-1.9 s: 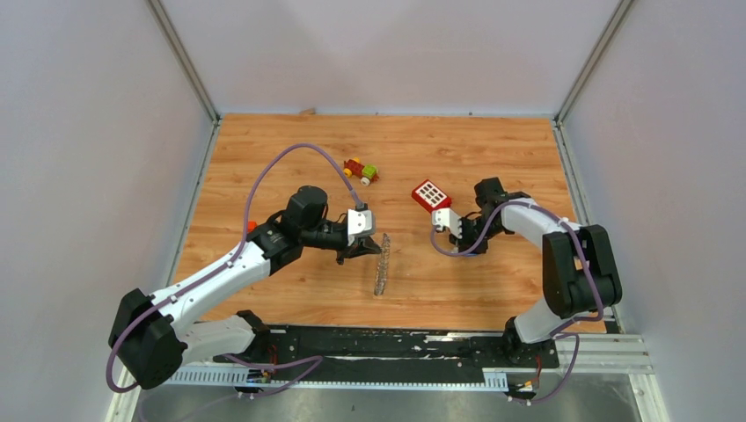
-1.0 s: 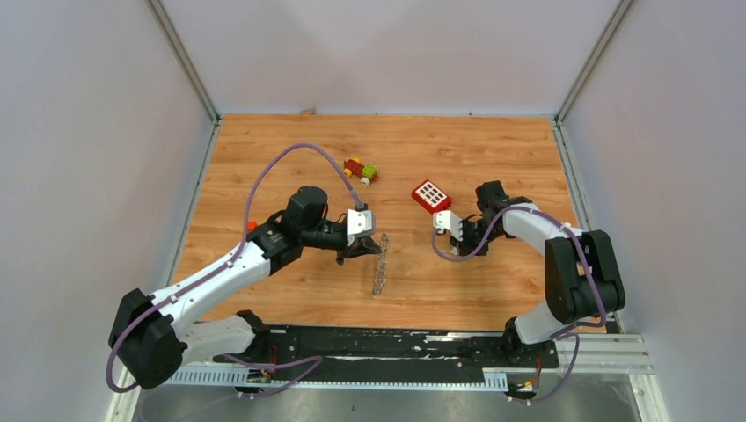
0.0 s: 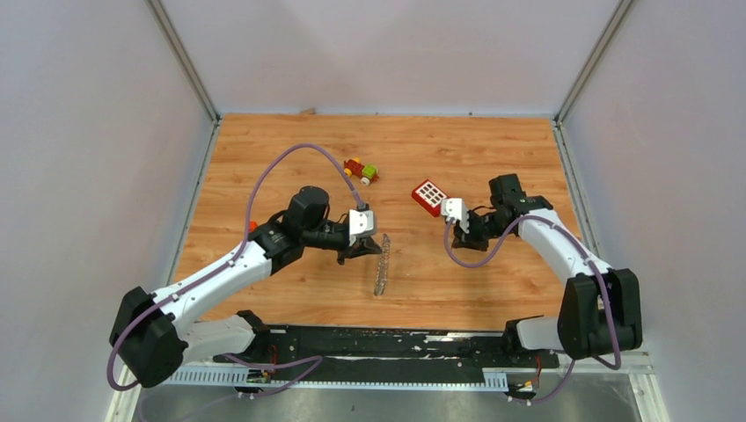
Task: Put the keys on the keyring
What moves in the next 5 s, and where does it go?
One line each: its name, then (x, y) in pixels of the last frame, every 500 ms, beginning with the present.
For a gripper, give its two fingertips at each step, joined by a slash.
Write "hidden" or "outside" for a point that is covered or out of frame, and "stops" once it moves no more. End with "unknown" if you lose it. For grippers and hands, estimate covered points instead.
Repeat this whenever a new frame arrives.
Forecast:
large metal keyring with small rings: (382, 265) (388, 258) (389, 251) (384, 248) (391, 252) (393, 251) (390, 256) (391, 260) stops
robot's left gripper: (381, 251)/(381, 251) (388, 243)/(388, 243) (392, 240)/(392, 240) (387, 233)/(387, 233) (384, 232)/(384, 232) (388, 235)/(388, 235) (388, 244)/(388, 244) (392, 243)/(392, 243) stops
robot's right gripper: (452, 245)/(453, 245) (418, 236)/(418, 236) (399, 243)/(399, 242) (399, 240)/(399, 239) (404, 242)/(404, 241) (404, 239)/(404, 238) (409, 243)/(409, 242) (408, 248)/(408, 247) (401, 246)/(401, 245) stops

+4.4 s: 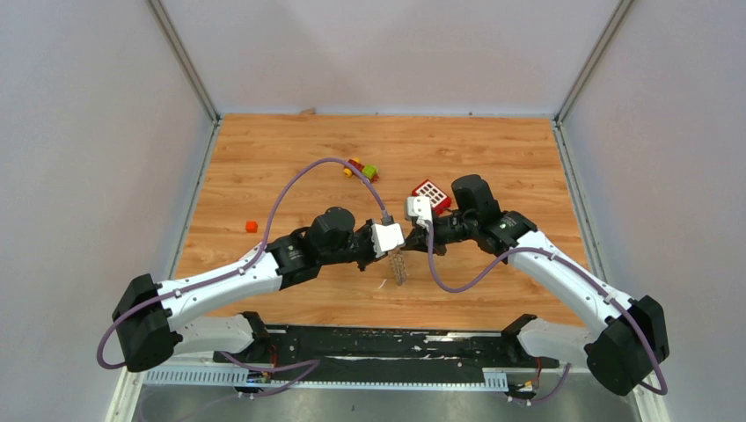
large metal keyring with small rings: (397, 260) (396, 260) (395, 260) (394, 260) (395, 262) (397, 268) (399, 268) (398, 272) (398, 279) (398, 284) (394, 297)
robot's left gripper: (395, 247)/(395, 247) (395, 248)/(395, 248) (394, 248)/(394, 248) (394, 249)/(394, 249) (395, 249)/(395, 249) (396, 255)/(396, 255) (397, 257)/(397, 257) (397, 262)/(397, 262) (397, 270)/(397, 270) (396, 276)/(396, 276) (393, 287)/(393, 287)
robot's right gripper: (401, 247)/(401, 246) (400, 248)/(400, 247) (399, 248)/(399, 247) (399, 248)/(399, 247) (399, 248)/(399, 247) (401, 250)/(401, 249) (402, 253)/(402, 252) (403, 259)/(403, 258) (403, 265)/(403, 264) (404, 271)/(403, 270) (405, 272)/(403, 267)

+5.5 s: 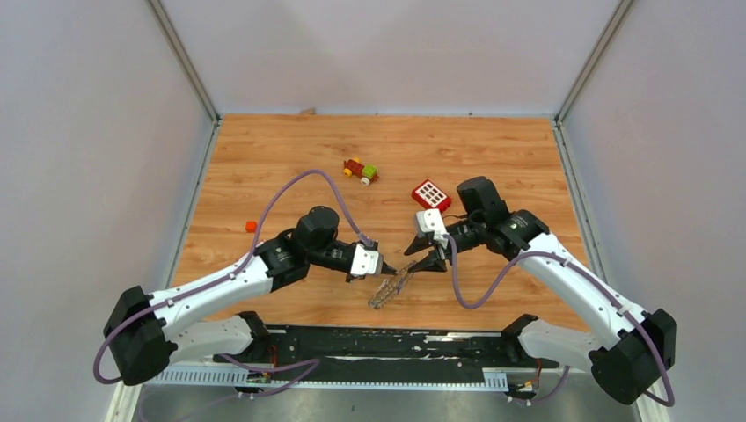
large metal keyring with small rings: (393, 286) (401, 280) (399, 277) (399, 274) (400, 271) stops
robot's left gripper: (395, 273)/(395, 273) (399, 267)/(399, 267) (401, 263)/(401, 263) (402, 260)/(402, 260) (402, 259)/(402, 259) (402, 257)/(402, 257) (401, 253)/(401, 253) (398, 250)/(397, 258) (399, 247)/(399, 255) (402, 250)/(401, 256) (403, 254)/(403, 254)
robot's right gripper: (408, 270)/(404, 256) (407, 268)/(404, 257) (406, 269)/(403, 259) (405, 265)/(403, 261) (404, 260)/(404, 259) stops

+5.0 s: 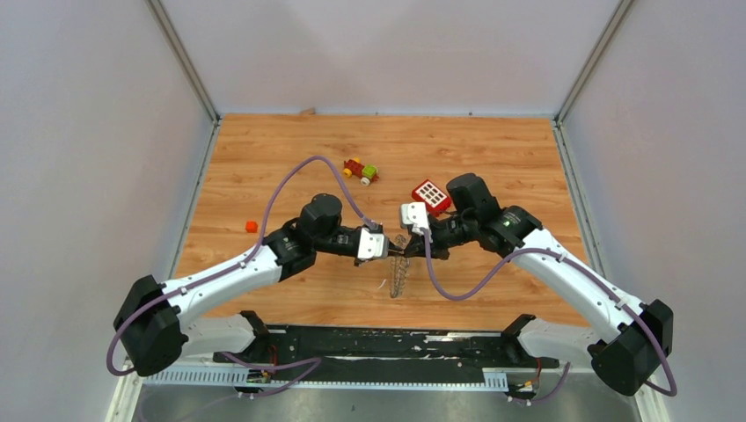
robot's left gripper: (403, 253)/(403, 254) (401, 251)/(401, 251) (402, 243)/(402, 243) (401, 244)/(401, 244) (401, 246)/(401, 246) (401, 245)/(401, 245) (401, 244)/(401, 244) (402, 239)/(402, 244) (401, 234)/(399, 246) (405, 241)/(404, 247) (406, 245)/(406, 245)
robot's right gripper: (404, 254)/(403, 253) (407, 255)/(406, 245) (406, 256)/(404, 238) (405, 256)/(403, 243) stops

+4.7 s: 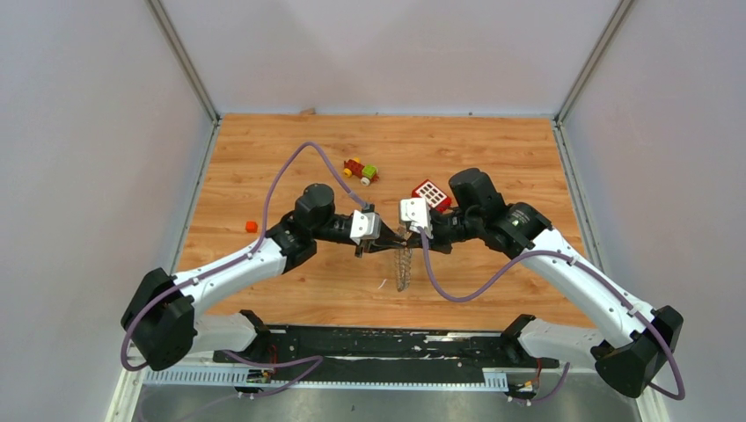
robot's right gripper: (407, 245)/(406, 244) (407, 245)/(407, 244) (413, 252)/(413, 238) (411, 257)/(410, 245) (410, 252)/(410, 251) (409, 254)/(409, 253) (409, 260)/(408, 248) (410, 262)/(408, 249) (412, 261)/(410, 249) (407, 256)/(405, 247) (406, 258)/(405, 249)

